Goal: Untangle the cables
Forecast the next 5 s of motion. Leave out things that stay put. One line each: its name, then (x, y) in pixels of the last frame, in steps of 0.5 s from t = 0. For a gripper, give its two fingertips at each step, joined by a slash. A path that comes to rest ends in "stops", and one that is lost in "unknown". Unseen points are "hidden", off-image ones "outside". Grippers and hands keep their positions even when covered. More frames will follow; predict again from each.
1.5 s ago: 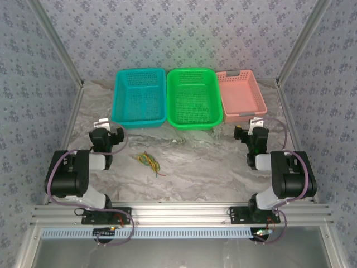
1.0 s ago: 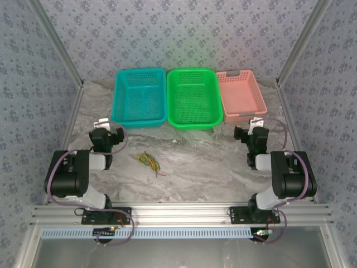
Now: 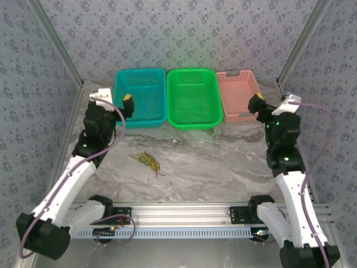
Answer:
green cable: (150, 162) (150, 162) (151, 162) (157, 161) (163, 159) (170, 155) (179, 149) (182, 153) (183, 159) (184, 164) (184, 164)
green cable: (148, 161) (149, 161) (150, 162) (156, 160) (162, 157) (168, 153) (174, 147) (170, 149) (162, 152) (156, 156) (153, 161)
yellow cable: (149, 160) (150, 161) (150, 161) (157, 159) (162, 156) (168, 152) (176, 146) (172, 148) (164, 152) (158, 156) (157, 160)
yellow cable: (147, 160) (148, 160) (149, 161) (155, 159) (160, 155) (165, 151) (172, 147) (167, 149) (159, 153) (153, 157) (152, 161)
red cable: (151, 163) (152, 164) (152, 164) (156, 163) (160, 160) (166, 155) (174, 149) (170, 150) (163, 154) (158, 157) (156, 162)
robot's left gripper: (102, 97)/(126, 96) (139, 143)/(156, 141) (143, 159)/(153, 156) (153, 157)/(153, 157) (162, 152)/(163, 152) (164, 152)/(164, 152) (171, 145)/(171, 145) (170, 147)/(170, 147) (165, 145)/(165, 145) (150, 155)/(150, 155) (150, 159)/(150, 159)
robot's right gripper: (258, 95)/(279, 103) (195, 150)/(209, 149) (173, 170)/(185, 168) (168, 167)/(178, 167) (167, 158)/(174, 158) (171, 156)/(171, 156) (189, 145)/(190, 145) (195, 146)/(195, 146) (194, 145)/(201, 145) (197, 155)/(208, 156) (196, 153)/(198, 153)

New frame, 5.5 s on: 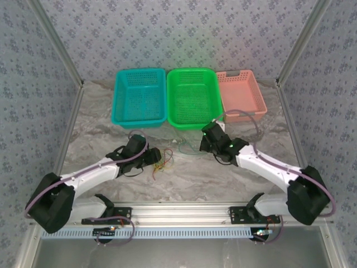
green cable: (189, 148) (198, 141) (194, 139) (197, 137) (201, 136) (205, 123) (210, 109) (211, 112) (211, 111) (212, 114) (215, 123)
robot's left gripper: (148, 159)/(158, 155) (161, 145)/(170, 143) (183, 151)/(192, 148) (190, 144)/(193, 143) (190, 147)/(190, 147) (198, 154)/(198, 154) (198, 167)/(198, 167) (202, 145)/(215, 149) (209, 141)/(219, 143) (210, 139)/(210, 139) (200, 153)/(201, 153)
robot's right gripper: (207, 142)/(207, 142) (216, 135)/(216, 135) (211, 134)/(212, 134) (209, 134)/(210, 134) (217, 130)/(217, 131) (231, 99)/(232, 99) (234, 87)/(234, 88) (236, 96)/(237, 97) (235, 102)/(235, 102) (236, 106)/(237, 107) (238, 95)/(238, 95)

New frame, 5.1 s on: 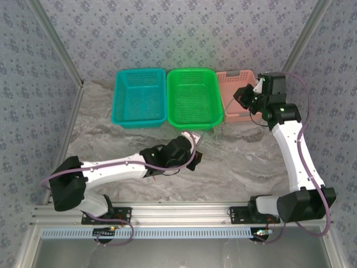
green cable: (215, 125) (219, 126) (221, 125) (218, 126) (206, 139) (204, 134) (205, 128) (206, 126) (211, 124) (231, 112) (240, 98)
robot's left gripper: (200, 155)/(201, 155) (211, 165)/(211, 166) (202, 164)/(212, 173) (190, 141)/(204, 151) (194, 136)/(201, 140) (199, 136)/(199, 136) (201, 131)/(201, 131) (203, 132)/(203, 132) (204, 132)/(204, 132) (182, 136)/(194, 139) (174, 112)/(189, 116)
robot's right gripper: (236, 94)/(236, 94) (234, 96)/(235, 96) (238, 91)/(239, 91) (237, 93)/(237, 93) (219, 103)/(220, 104) (217, 108)/(224, 109) (206, 122)/(212, 126) (200, 120)/(204, 123) (202, 121)/(202, 121) (231, 95)/(231, 95) (239, 84)/(239, 84)

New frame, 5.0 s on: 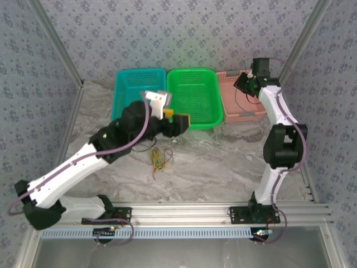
green cable: (240, 98) (241, 99) (240, 99) (241, 102) (241, 104) stops
green cable: (161, 160) (161, 160) (161, 160) (161, 160) (161, 160) (161, 160) (160, 158) (162, 153) (169, 147) (174, 146) (180, 145)
yellow cable: (162, 161) (162, 161) (162, 161) (162, 161) (162, 161) (162, 160) (162, 159) (166, 153) (175, 146) (183, 145) (191, 145)
yellow cable: (157, 160) (157, 160) (157, 160) (157, 160) (157, 160) (157, 159) (157, 158) (158, 153) (162, 147) (164, 148) (165, 149)
red cable: (163, 161) (163, 161) (163, 161) (163, 161) (163, 161) (162, 161) (161, 160) (164, 155) (171, 150) (173, 151) (175, 152)
pink plastic basket: (240, 95) (240, 95) (240, 95) (241, 99) (242, 103) stops
robot's left gripper: (173, 113)/(188, 117) (191, 109)/(207, 115) (172, 122)/(188, 126) (163, 130)/(179, 133) (152, 137)/(167, 137) (144, 158)/(156, 156) (155, 156)/(155, 156) (155, 149)/(155, 149) (159, 145)/(159, 145) (158, 148)/(158, 148) (155, 150)/(155, 150)
robot's right gripper: (239, 84)/(239, 85) (236, 82)/(242, 86) (241, 86)/(247, 90) (240, 108)/(245, 111) (237, 114)/(244, 117) (185, 141)/(195, 141) (169, 157)/(177, 158) (177, 153)/(178, 153) (191, 145)/(191, 145) (202, 145)/(202, 145) (214, 144)/(214, 144)

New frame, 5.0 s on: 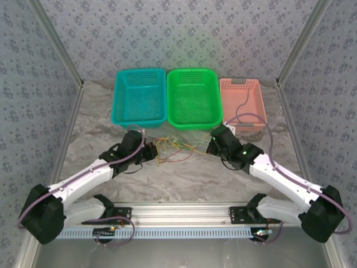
green cable: (180, 145) (188, 145) (190, 145) (190, 149) (190, 152) (190, 152) (190, 152) (190, 150) (195, 138) (211, 128) (215, 128)
yellow cable: (191, 145) (199, 142) (201, 142) (199, 147) (196, 151) (196, 152) (196, 152) (197, 150) (207, 139) (226, 130) (226, 130)
yellow cable: (165, 149) (166, 148) (167, 148) (170, 149) (174, 149) (173, 150) (173, 151) (172, 150) (168, 147) (163, 150) (153, 152)
red cable: (175, 152) (182, 150) (184, 150) (188, 154) (191, 159) (190, 160) (190, 160) (189, 158) (186, 149) (178, 138) (165, 148)
robot's left gripper: (155, 150)/(155, 150) (153, 149)/(153, 149) (154, 149)/(154, 149) (153, 156)/(159, 155) (157, 155)/(163, 155) (182, 147)/(195, 148) (183, 147)/(195, 146) (185, 145)/(185, 145) (166, 142)/(166, 142) (148, 151)/(148, 151) (142, 151)/(147, 150)
robot's right gripper: (214, 143)/(214, 144) (226, 141)/(226, 141) (229, 142)/(229, 142) (223, 148)/(223, 148) (223, 148)/(223, 148) (220, 147)/(220, 148) (219, 148)/(219, 148) (219, 147)/(219, 147) (231, 137)/(232, 137) (248, 129)/(248, 129) (246, 128)/(247, 128)

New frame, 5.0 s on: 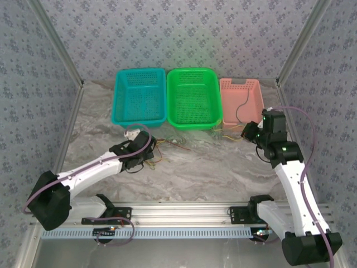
green cable: (215, 128) (194, 136) (183, 142) (178, 147) (173, 150) (177, 151) (180, 147) (182, 141) (185, 137) (186, 141) (189, 142)
yellow cable: (226, 130) (206, 130) (195, 137) (190, 140) (187, 140) (184, 131) (181, 123) (178, 116) (177, 112) (188, 122) (189, 123)
robot's left gripper: (142, 151)/(147, 150) (150, 134)/(164, 129) (168, 132)/(179, 128) (173, 132)/(175, 131) (171, 120)/(171, 120) (166, 95)/(166, 95) (153, 89)/(153, 89) (153, 85)/(153, 85) (157, 74)/(157, 74) (179, 83)/(179, 83) (179, 83)/(179, 83)
robot's right gripper: (247, 128)/(247, 128) (226, 126)/(226, 126) (211, 129)/(211, 129) (209, 130)/(209, 130) (206, 135)/(207, 135) (199, 141)/(199, 141) (199, 138)/(200, 138) (188, 144)/(188, 144) (193, 142)/(204, 134) (181, 110)/(189, 106) (178, 112)/(182, 110)

